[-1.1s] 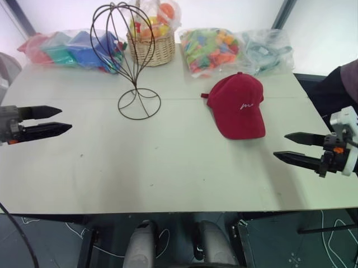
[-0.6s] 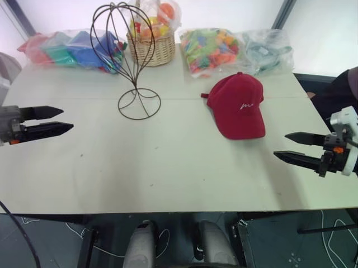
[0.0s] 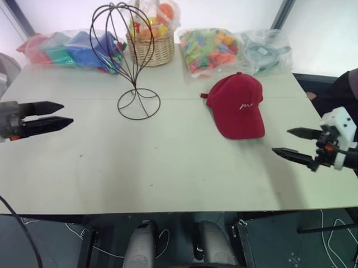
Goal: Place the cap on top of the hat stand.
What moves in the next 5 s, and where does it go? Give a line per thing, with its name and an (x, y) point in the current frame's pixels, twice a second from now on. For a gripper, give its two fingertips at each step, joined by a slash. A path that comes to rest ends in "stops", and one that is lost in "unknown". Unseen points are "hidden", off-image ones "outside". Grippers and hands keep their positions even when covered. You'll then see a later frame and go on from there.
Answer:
red baseball cap: (235, 106) (235, 106) (233, 105) (229, 104) (227, 97) (229, 54) (169, 2) hidden hidden (103, 5) (109, 18)
left gripper: (64, 106)/(74, 120) (79, 96)/(82, 109) (103, 107)/(103, 122) (120, 114)/(119, 130) (115, 110)/(116, 126) (88, 93)/(93, 108) (68, 80)/(75, 95) (62, 78)/(70, 92) (60, 76)/(69, 91) (66, 77)/(75, 90) (78, 75)/(86, 87)
right gripper: (287, 131)/(272, 149) (267, 117)/(262, 145) (251, 122)/(249, 144) (233, 121)/(233, 137) (225, 119)/(227, 124) (222, 69)/(223, 75) (165, 3)/(167, 10) (115, 0)/(117, 4) (91, 2)/(94, 4) (86, 15)/(90, 23) (93, 39)/(96, 46)

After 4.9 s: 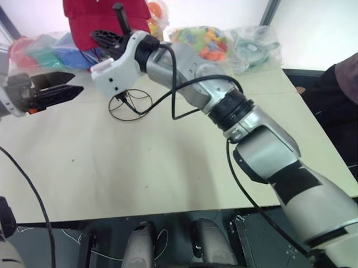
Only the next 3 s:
red baseball cap: (107, 14) (118, 33) (129, 42) (124, 53) stops
left gripper: (76, 75)/(84, 88) (86, 73)/(94, 84) (88, 73)/(96, 84) (90, 72)/(98, 83) (93, 72)/(101, 83) (92, 72)/(100, 83) (80, 107)/(91, 118)
right gripper: (90, 34)/(93, 41) (104, 60)/(106, 65) (115, 75)/(117, 80) (116, 84)/(119, 97) (111, 88)/(115, 116) (175, 68)/(163, 103) (263, 81)/(243, 99)

